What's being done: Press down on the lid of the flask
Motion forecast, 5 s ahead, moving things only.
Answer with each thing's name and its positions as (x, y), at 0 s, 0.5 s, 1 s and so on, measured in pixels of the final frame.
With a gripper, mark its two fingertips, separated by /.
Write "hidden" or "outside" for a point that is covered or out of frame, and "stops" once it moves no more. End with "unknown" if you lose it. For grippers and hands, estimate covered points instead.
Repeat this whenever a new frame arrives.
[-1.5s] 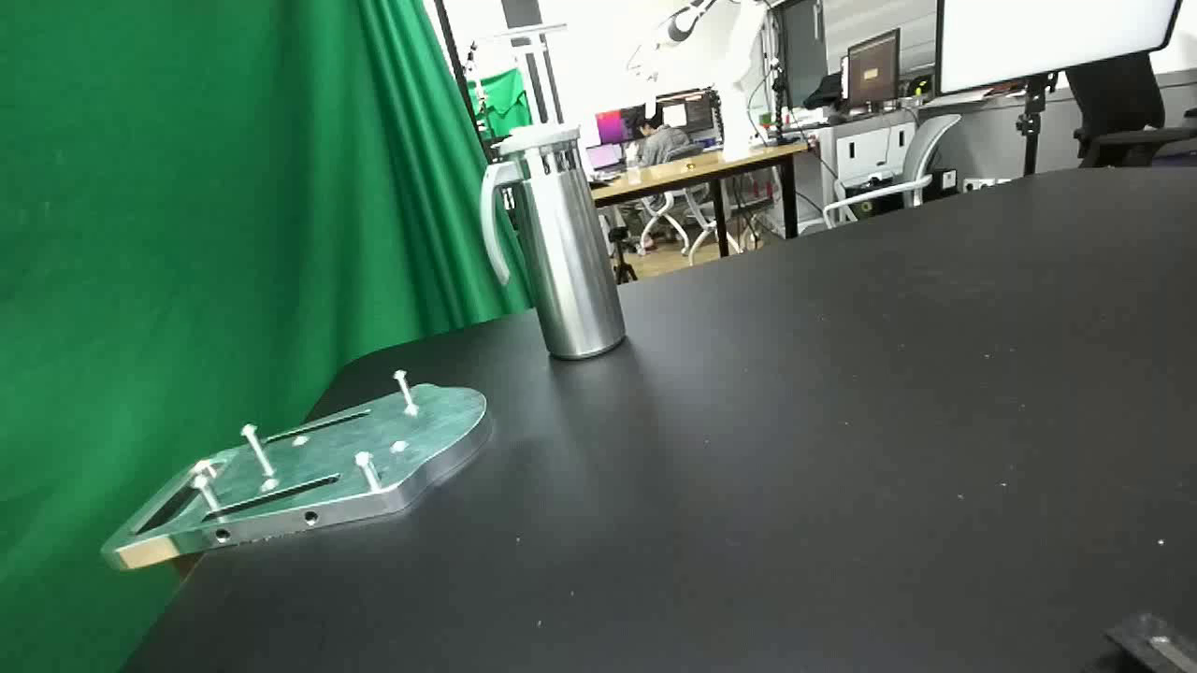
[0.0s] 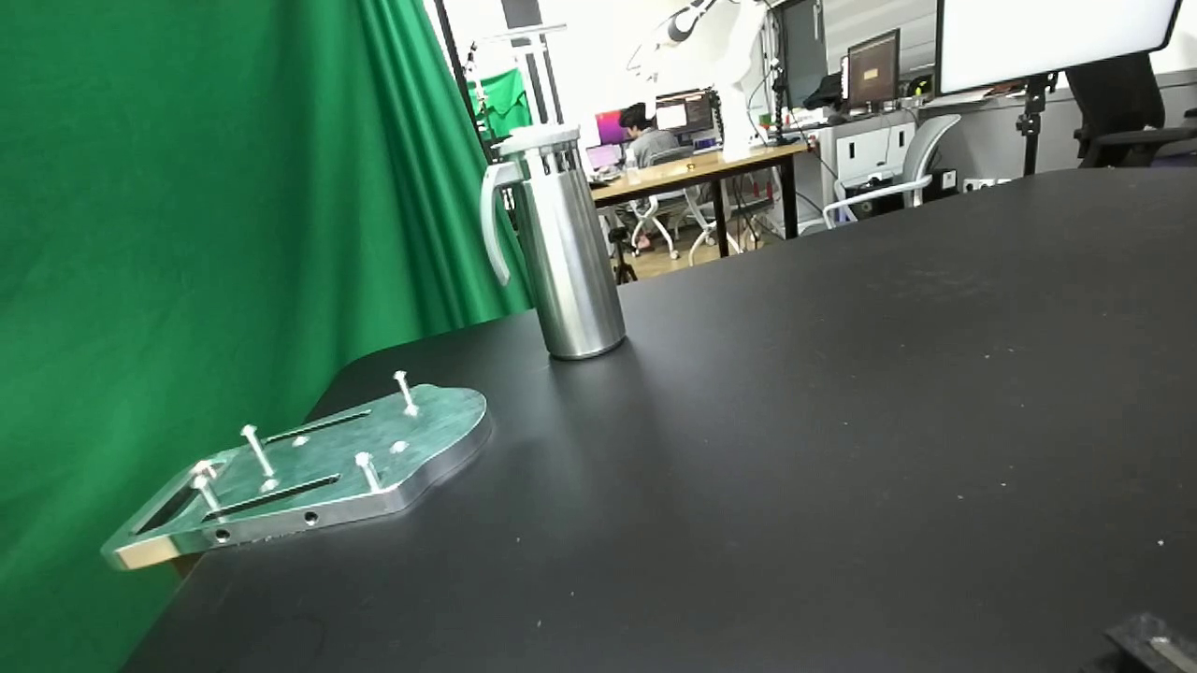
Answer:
gripper: outside outside outside outside outside outside (543, 8)/(535, 9) (541, 30)/(540, 30) (540, 86)/(539, 86) (527, 110)/(527, 110) (525, 123)/(524, 123)

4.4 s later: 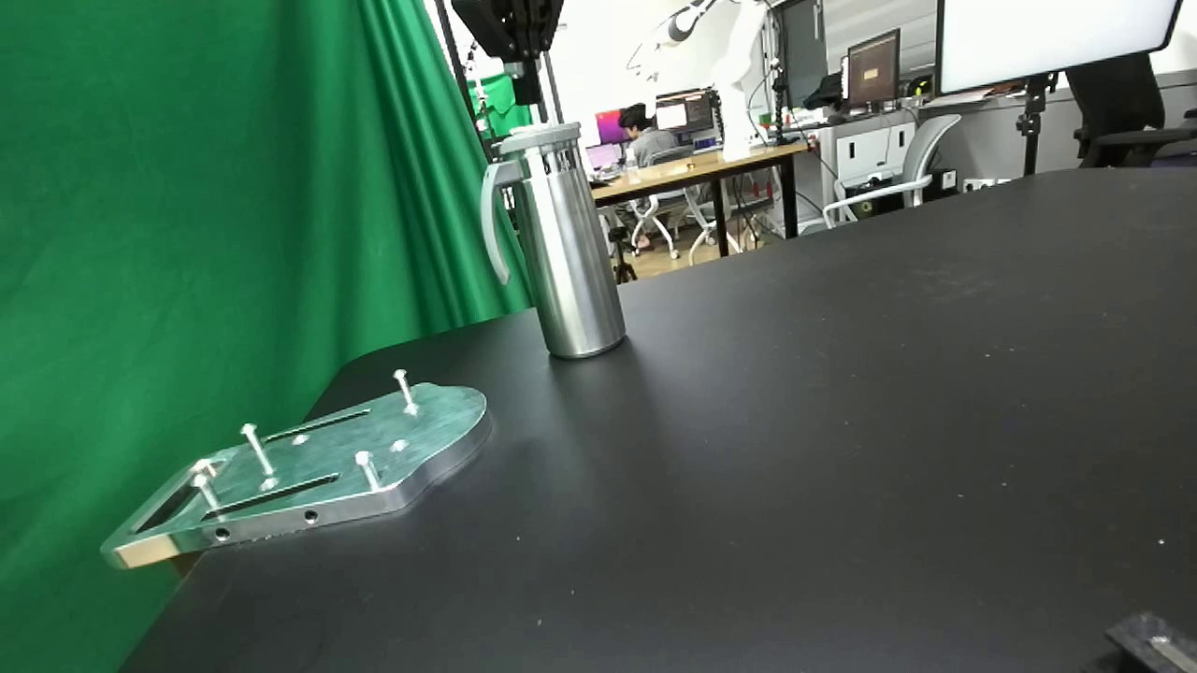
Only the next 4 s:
gripper: (529, 106)/(528, 106) (525, 121)/(525, 121) (521, 133)/(520, 133) (521, 134)/(521, 134) (535, 131)/(535, 131) (529, 133)/(529, 133) (509, 135)/(509, 136) (466, 65)/(465, 65) outside

